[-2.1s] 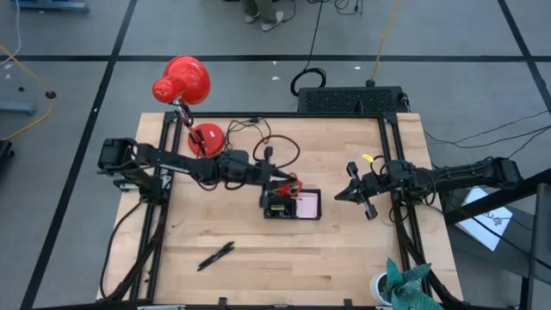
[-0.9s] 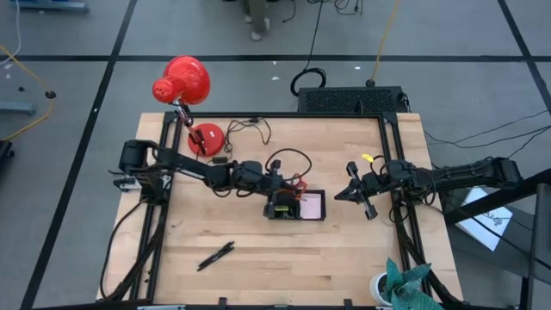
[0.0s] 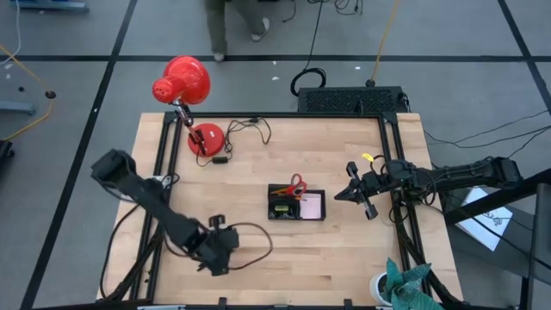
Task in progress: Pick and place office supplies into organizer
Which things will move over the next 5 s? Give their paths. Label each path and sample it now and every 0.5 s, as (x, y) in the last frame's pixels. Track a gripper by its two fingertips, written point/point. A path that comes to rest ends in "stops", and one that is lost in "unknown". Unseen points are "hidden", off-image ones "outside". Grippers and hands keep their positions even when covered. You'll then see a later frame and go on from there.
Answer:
black pen: hidden hidden hidden hidden hidden hidden hidden hidden (252, 222) (267, 210) (282, 198)
robot's left gripper: (235, 242)/(236, 251) (231, 241)/(232, 249) (227, 237)/(229, 244) (228, 242)/(230, 249) (223, 240)/(225, 247) (223, 238)/(225, 245) (227, 242)/(227, 246) (241, 235)/(242, 239) (274, 213)/(274, 215) (295, 196)/(295, 198) (299, 196)/(299, 197)

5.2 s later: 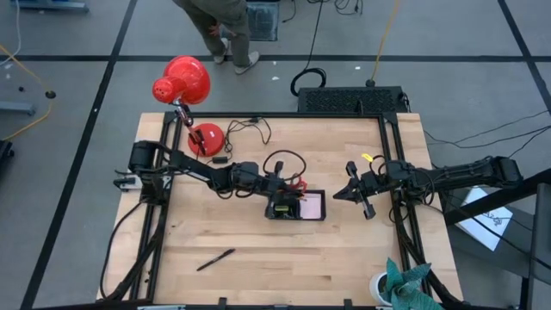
black pen: (216, 259) (216, 259) (216, 259) (216, 259) (216, 259) hidden hidden (255, 230) (277, 204) (281, 188) (284, 191)
robot's left gripper: (300, 195)/(299, 197) (300, 190)/(298, 198) (261, 216)/(260, 224) (230, 243)/(231, 253) (228, 245)/(230, 259) (229, 249)/(230, 255) (233, 249)/(233, 252) (261, 220)/(262, 222) (282, 210)/(282, 213) (286, 187)/(286, 190) (291, 186)/(291, 188)

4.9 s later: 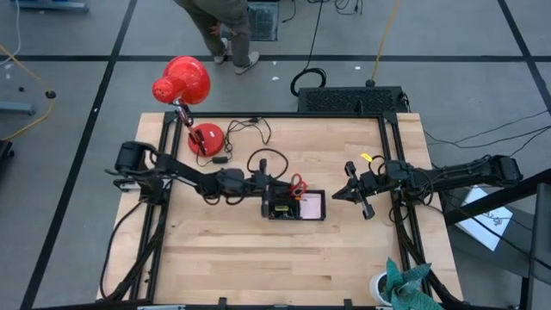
robot's left gripper: (291, 186)/(291, 189) (289, 187)/(289, 189) (289, 186)/(289, 193) (288, 183)/(288, 195) (274, 188)/(273, 197) (233, 180)/(233, 180) (225, 181)/(225, 181) (227, 173)/(227, 173) (224, 181)/(224, 181) (216, 182)/(216, 182) (214, 189)/(214, 189)
robot's right gripper: (332, 196)/(332, 196) (332, 196)/(332, 196) (332, 196)/(332, 196) (332, 196)/(332, 196) (330, 192)/(330, 192) (333, 175)/(333, 175) (344, 175)/(344, 175) (345, 174)/(345, 174) (352, 174)/(352, 174) (349, 176)/(349, 176) (349, 180)/(349, 180)

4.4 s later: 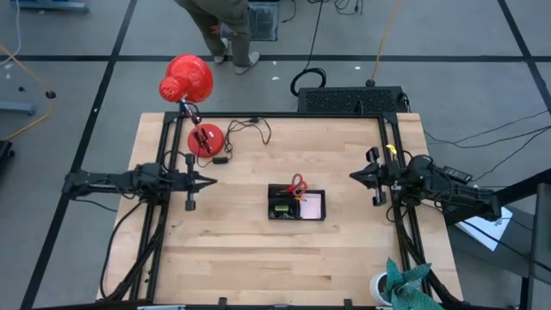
robot's right gripper: (351, 175)/(351, 175) (349, 180)/(349, 180) (347, 186)/(347, 186) (346, 188)/(346, 188) (346, 189)/(346, 189) (347, 192)/(347, 192) stops

